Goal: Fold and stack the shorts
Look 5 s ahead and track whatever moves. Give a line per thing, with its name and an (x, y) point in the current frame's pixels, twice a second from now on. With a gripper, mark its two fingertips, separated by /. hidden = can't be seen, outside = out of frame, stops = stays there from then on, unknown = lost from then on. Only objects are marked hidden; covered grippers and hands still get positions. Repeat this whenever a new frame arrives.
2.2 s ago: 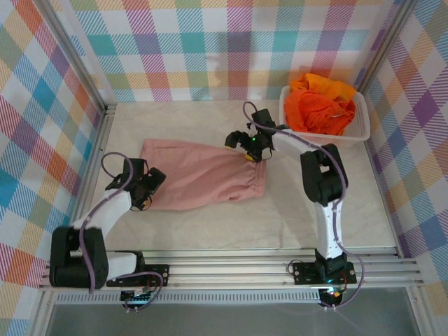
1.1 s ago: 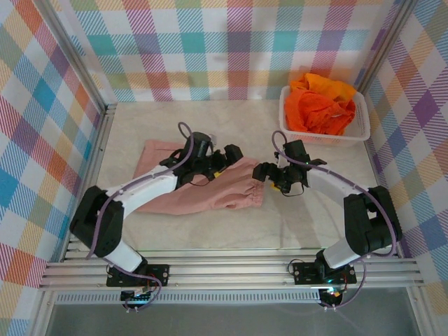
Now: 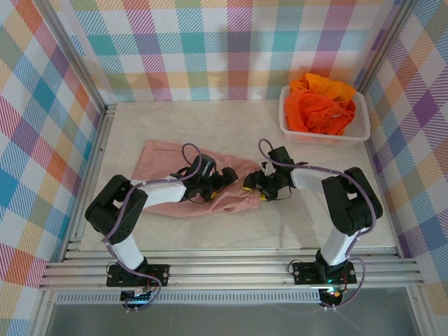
pink shorts: (193, 179) (192, 180) (212, 183) (244, 186) (259, 184) (258, 185) (254, 187) (249, 189) stops
robot's left gripper: (218, 192)/(235, 179) (219, 191)/(235, 178) (197, 169)/(216, 157) (190, 181)/(209, 170) (217, 188)/(222, 185) (227, 194)/(227, 193) (226, 194)/(227, 193) (207, 195)/(217, 186) (211, 162)/(224, 146) (226, 176)/(238, 159) (221, 178)/(235, 163)
robot's right gripper: (244, 188)/(255, 195) (245, 189)/(246, 190) (267, 181)/(269, 181) (305, 159)/(307, 158) (302, 149)/(304, 147) (272, 162)/(273, 161) (248, 179)/(249, 178) (221, 182)/(235, 180) (227, 179)/(240, 187) (224, 195)/(235, 207) (223, 196)/(235, 208)

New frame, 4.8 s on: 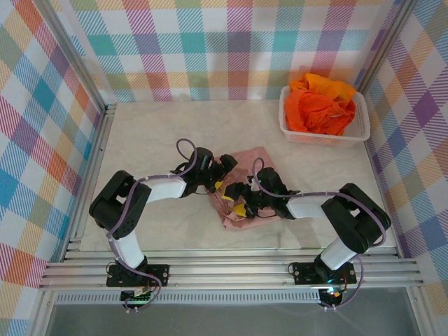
pink shorts: (247, 189) (246, 189) (247, 189) (259, 186) (306, 180) (323, 181) (333, 182) stops
red-orange shorts: (317, 113) (317, 113) (317, 113) (317, 113) (317, 113) (317, 113) (317, 113) (316, 111) (316, 110) (317, 98) (294, 79)
robot's left gripper: (222, 180)/(235, 164) (204, 154)/(219, 140) (167, 166)/(186, 154) (166, 175)/(185, 163) (166, 177)/(185, 166) stops
robot's right gripper: (223, 197)/(233, 209) (228, 180)/(244, 187) (212, 189)/(231, 185) (232, 190)/(240, 188) (284, 181)/(291, 181) (299, 177)/(315, 177) (311, 107)/(334, 116) (322, 106)/(338, 116) (329, 109)/(330, 110) (327, 52)/(328, 53) (279, 19)/(280, 19)

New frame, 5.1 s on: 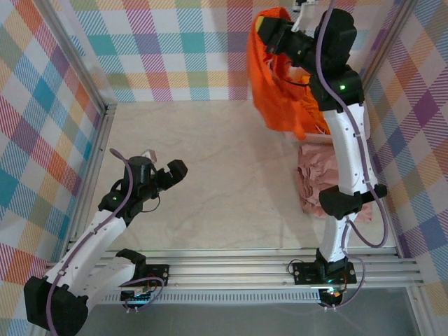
red-orange shorts: (282, 78) (232, 119) (230, 160) (227, 161) (227, 161) (223, 156) (217, 149) (203, 141) (177, 130) (200, 172) (208, 169)
robot's left gripper: (164, 178)/(183, 166) (161, 169)/(178, 158) (180, 190)/(193, 176) (170, 199)/(176, 182) (177, 192)/(182, 179) (182, 182)/(182, 181) (165, 156)/(165, 156) (99, 71)/(99, 71) (49, 49)/(50, 48) (130, 120)/(130, 120) (146, 107)/(146, 107)
robot's right gripper: (261, 20)/(262, 20) (244, 49)/(245, 49) (264, 149)/(265, 149) (268, 162)/(269, 162) (269, 164)/(270, 164) (269, 165)/(270, 165) (268, 160)/(269, 160) (250, 100)/(251, 100) (246, 107)/(247, 107) (266, 158)/(267, 158) (265, 137)/(266, 137)

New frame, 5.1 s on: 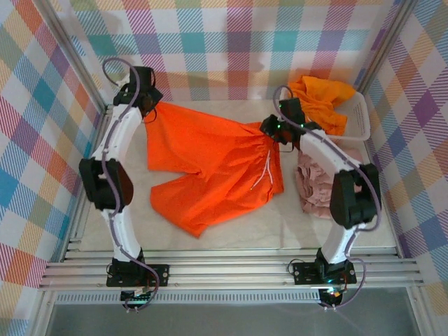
red-orange shorts: (209, 166) (210, 168) (210, 168) (210, 168) (209, 167) (206, 162) (205, 161) (205, 161) (205, 161) (204, 153) (198, 160)
robot's left gripper: (148, 100)/(149, 98) (134, 109)/(151, 89) (145, 199)/(162, 180) (150, 205)/(164, 191) (159, 192)/(160, 192) (144, 148)/(163, 134) (143, 194)/(163, 177) (146, 204)/(162, 186) (157, 196)/(164, 188) (147, 164)/(148, 163) (144, 173)/(168, 162)
robot's right gripper: (264, 127)/(269, 130) (258, 113)/(273, 123) (249, 167)/(266, 173) (252, 173)/(269, 177) (253, 173)/(270, 178) (253, 173)/(270, 178) (260, 173)/(278, 179) (264, 174)/(278, 179) (265, 179)/(272, 182) (266, 180)/(266, 180) (262, 177)/(268, 180)

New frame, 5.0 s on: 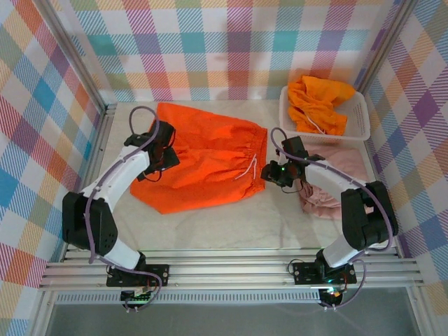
red-orange shorts: (198, 160) (198, 160) (198, 160) (200, 157) (201, 157) (200, 164) (201, 165) (205, 161) (213, 154) stops
robot's left gripper: (144, 173)/(168, 162) (138, 202)/(157, 184) (145, 208)/(159, 193) (154, 188)/(154, 188) (147, 169)/(151, 168) (143, 189)/(166, 179) (146, 220)/(163, 205) (161, 211)/(161, 211) (166, 156)/(167, 156) (178, 156)/(192, 155) (155, 166)/(174, 151)
robot's right gripper: (262, 177)/(268, 180) (240, 177)/(253, 179) (252, 179)/(270, 181) (257, 187)/(262, 187) (260, 182)/(260, 182) (272, 181)/(272, 181) (270, 180)/(271, 180) (271, 182)/(271, 183) (274, 185)/(274, 185) stops

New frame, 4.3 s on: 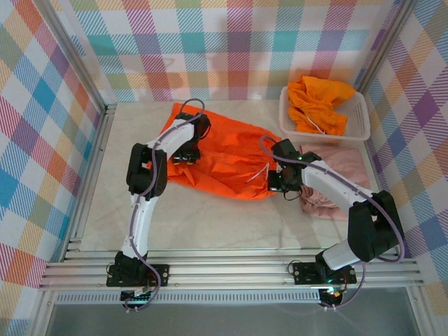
red-orange shorts: (216, 153) (216, 154) (215, 154) (216, 154) (216, 154) (213, 157) (211, 171) (209, 176) (208, 178) (207, 177) (204, 168)
robot's left gripper: (177, 163)/(186, 163) (158, 160)/(175, 150) (160, 181)/(174, 169) (166, 174)/(173, 169) (169, 166)/(169, 166) (150, 159)/(151, 159) (132, 197)/(132, 196) (131, 199)/(148, 185) (151, 187)/(169, 169) (158, 185)/(174, 168) (154, 181)/(170, 165)
robot's right gripper: (275, 187)/(275, 187) (274, 189)/(274, 189) (271, 188)/(271, 188) (271, 189)/(271, 189) (271, 189)/(271, 189) (272, 189)/(272, 189) (272, 201)/(275, 201) (261, 189)/(278, 190) (242, 162)/(260, 165) (239, 150)/(256, 153) (237, 139)/(253, 143)

